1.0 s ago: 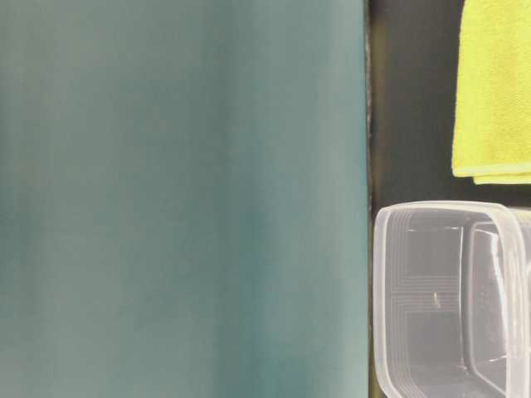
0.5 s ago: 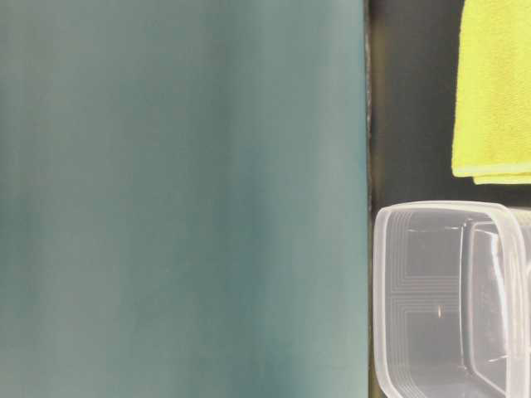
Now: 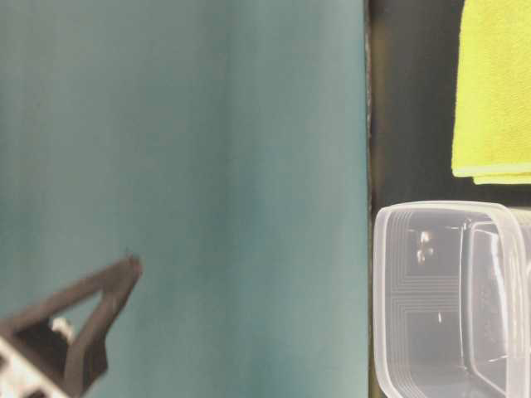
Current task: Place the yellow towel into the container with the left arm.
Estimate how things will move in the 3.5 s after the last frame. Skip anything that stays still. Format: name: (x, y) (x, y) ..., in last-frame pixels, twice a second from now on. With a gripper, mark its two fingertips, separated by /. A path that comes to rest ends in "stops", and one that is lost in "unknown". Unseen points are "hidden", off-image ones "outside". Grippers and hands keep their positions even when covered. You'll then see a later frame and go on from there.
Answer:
yellow towel: (495, 93) (495, 93) (495, 93) (496, 92) (493, 90) (310, 217) (271, 302) (313, 301)
gripper: (139, 265)/(134, 258) (261, 138)/(257, 129) (464, 61)/(462, 52) (526, 65)/(525, 56) (499, 66)/(496, 61) (295, 220)/(290, 215) (246, 330)/(240, 323) (288, 326)/(282, 320)

